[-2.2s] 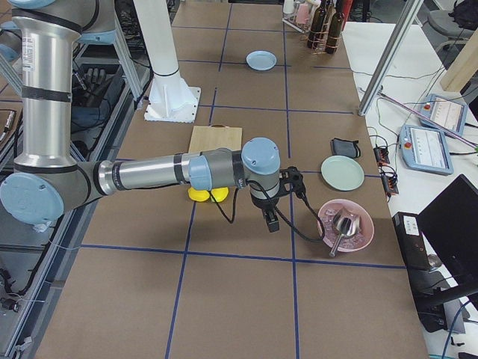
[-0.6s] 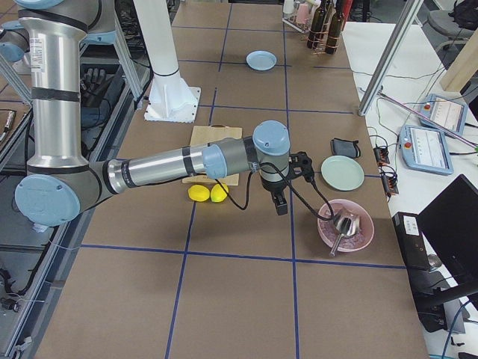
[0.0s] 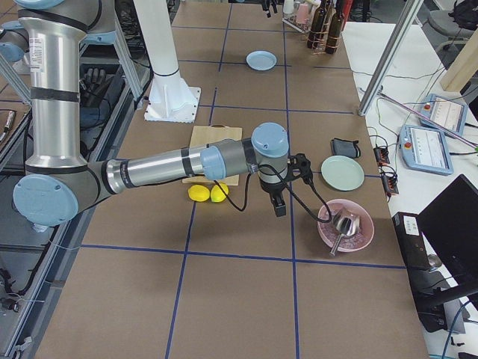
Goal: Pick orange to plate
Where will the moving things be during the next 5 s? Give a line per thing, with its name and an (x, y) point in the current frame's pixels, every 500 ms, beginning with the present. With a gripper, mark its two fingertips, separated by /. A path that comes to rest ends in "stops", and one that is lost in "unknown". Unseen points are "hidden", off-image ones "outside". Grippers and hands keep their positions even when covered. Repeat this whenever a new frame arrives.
light blue plate: (261, 61) (261, 61) (261, 61) (262, 61) (263, 63) (265, 64) (269, 71) (275, 89) (273, 100) (271, 109) (271, 109)
robot's left gripper: (276, 15)/(269, 19) (269, 36)/(267, 42) (266, 45)/(265, 49) (266, 50)/(265, 53) (266, 54)/(266, 55) (266, 54)/(266, 54) (276, 63)/(276, 63) (278, 87)/(278, 87) (274, 96)/(274, 96) (275, 92)/(274, 96) (286, 55)/(281, 63)

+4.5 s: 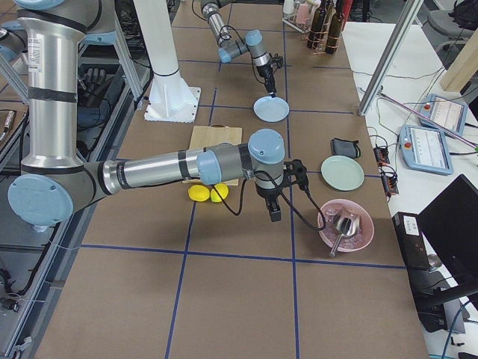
orange: hidden hidden hidden hidden (271, 168) (271, 168) (271, 168) (271, 168) (271, 168) (272, 155) (274, 135)
robot's left gripper: (275, 93)/(274, 96) (285, 58)/(281, 66) (292, 14)/(286, 23) outside outside stops
robot's right gripper: (267, 193)/(274, 217) (270, 188)/(279, 212) (272, 186)/(281, 209) (272, 182)/(282, 205) (275, 167)/(287, 186) (276, 147)/(284, 164) (275, 148)/(282, 163) (273, 155)/(280, 170) (271, 161)/(277, 175) (270, 161)/(275, 173) (274, 133)/(277, 144)

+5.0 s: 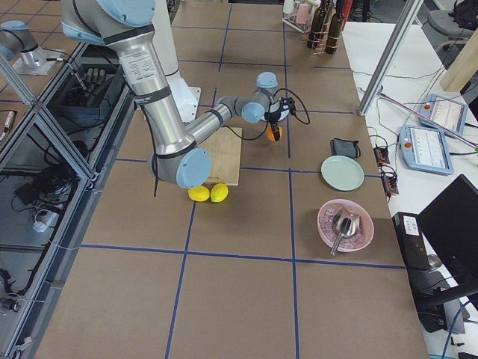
orange: (274, 133) (273, 118) (272, 107) stops
robot's right gripper: (274, 129)/(277, 140) (279, 105)/(280, 114) (272, 106)/(273, 114) (271, 101)/(272, 111) (281, 97)/(283, 108) (292, 108)/(299, 121) (294, 152)/(308, 167) (268, 208)/(279, 230) (249, 223)/(256, 247) stops

